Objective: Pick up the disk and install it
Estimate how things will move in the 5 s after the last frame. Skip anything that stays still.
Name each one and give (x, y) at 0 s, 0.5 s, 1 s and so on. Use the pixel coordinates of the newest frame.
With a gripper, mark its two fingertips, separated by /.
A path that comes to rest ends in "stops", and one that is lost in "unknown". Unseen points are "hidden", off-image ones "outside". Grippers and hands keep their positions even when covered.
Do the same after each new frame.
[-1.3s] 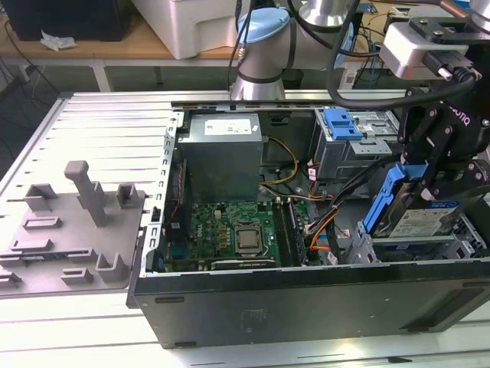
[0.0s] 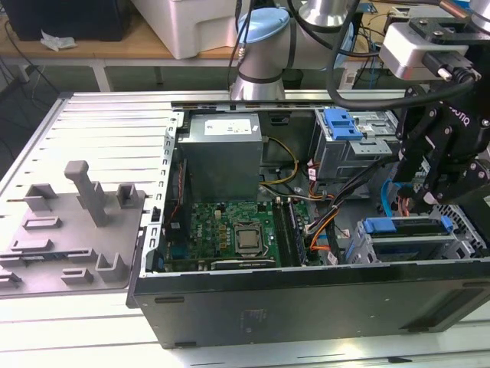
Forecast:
gripper: (403, 182)/(417, 205) (402, 180)/(418, 207) (402, 180)/(418, 207) (402, 180)/(418, 207) (402, 179)/(418, 206) (396, 169)/(412, 194) (394, 162)/(409, 185) (399, 158)/(409, 171) (407, 156)/(415, 169) (418, 158)/(427, 171) (424, 158)/(433, 171)

